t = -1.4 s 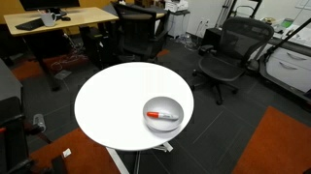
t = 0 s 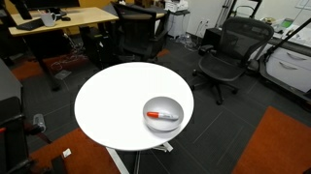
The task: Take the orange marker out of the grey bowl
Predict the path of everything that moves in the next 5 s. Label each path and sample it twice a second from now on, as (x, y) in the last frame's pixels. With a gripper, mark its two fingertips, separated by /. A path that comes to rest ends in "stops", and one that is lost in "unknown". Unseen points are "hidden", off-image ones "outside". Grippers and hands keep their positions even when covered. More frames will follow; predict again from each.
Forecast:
gripper: (15, 26)/(28, 19) (61, 27)/(71, 18) (103, 46)/(110, 35) (133, 67)/(138, 54) (135, 70)/(139, 58) (135, 77)/(140, 64) (143, 90)/(144, 76) (152, 101)/(150, 86) (156, 114)/(153, 97) (160, 118)/(158, 102) (167, 118)/(165, 102)

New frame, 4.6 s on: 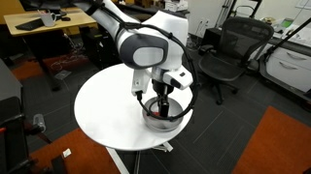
orange-capped marker: (162, 116) (162, 116) (162, 116) (162, 116) (162, 116) (156, 108) (149, 97) (133, 90) (121, 91) (121, 101) (116, 110)
gripper: (162, 118)/(159, 102) (168, 119)/(165, 102) (168, 124)/(166, 107) (168, 125)/(166, 114) (169, 122)/(168, 119) (168, 114)/(168, 111) (159, 102)/(158, 99) (143, 93)/(142, 91) (130, 93)/(128, 91) (131, 102)/(129, 100) (124, 109)/(122, 107)

